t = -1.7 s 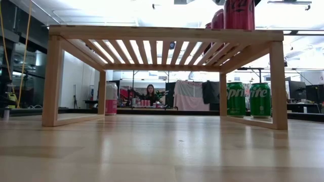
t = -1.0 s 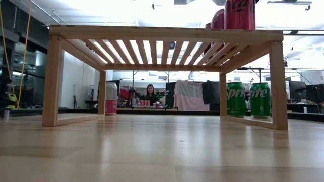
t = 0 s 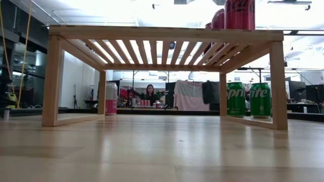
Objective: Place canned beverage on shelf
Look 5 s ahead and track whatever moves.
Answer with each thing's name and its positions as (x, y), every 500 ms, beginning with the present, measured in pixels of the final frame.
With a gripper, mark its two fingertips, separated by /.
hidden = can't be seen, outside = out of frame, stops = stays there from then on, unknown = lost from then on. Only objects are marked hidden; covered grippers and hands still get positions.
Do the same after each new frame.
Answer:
robot's right gripper: outside/(223, 1) (201, 31)/(202, 32) (208, 34)/(208, 34) (206, 39)/(206, 39) (206, 37)/(206, 37) (206, 36)/(206, 36) (220, 13)/(220, 13) outside outside outside outside

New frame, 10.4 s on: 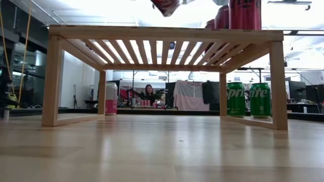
red Coca-Cola can with white lettering: (166, 3) hidden hidden hidden hidden (147, 9) (104, 47) (88, 64) (79, 77) (71, 89) (71, 96)
robot's left gripper: outside outside outside outside outside outside (94, 35)/(99, 37) (70, 62)/(81, 64) (60, 81)/(74, 83) (59, 81)/(72, 83) (60, 80)/(75, 83)
robot's right gripper: outside/(163, 4) outside outside outside outside outside outside outside stops

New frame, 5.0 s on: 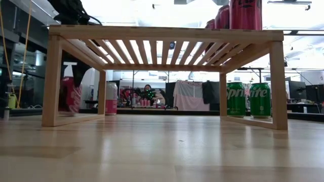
robot's left gripper: (60, 80)/(75, 83) (73, 67)/(89, 65) outside outside outside outside outside outside outside outside outside

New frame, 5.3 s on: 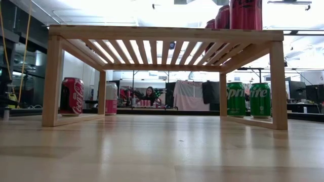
silver Diet Coke can: hidden (164, 1) hidden hidden hidden hidden hidden hidden (163, 10) (182, 24) (186, 30)
robot's left gripper: outside outside outside outside outside outside outside outside (165, 2)/outside (185, 23)/(193, 12) (187, 27)/(194, 19)

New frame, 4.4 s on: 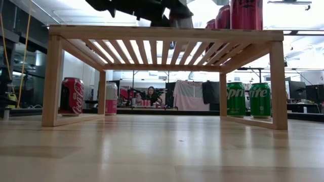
silver Diet Coke can: (181, 23) (186, 29) (187, 33) (188, 36) stops
robot's left gripper: (183, 22)/(191, 10) (187, 25)/(195, 16) (188, 28)/(193, 18) (192, 35)/(198, 25) (191, 36)/(199, 23) (181, 21)/(188, 6) outside outside outside outside outside

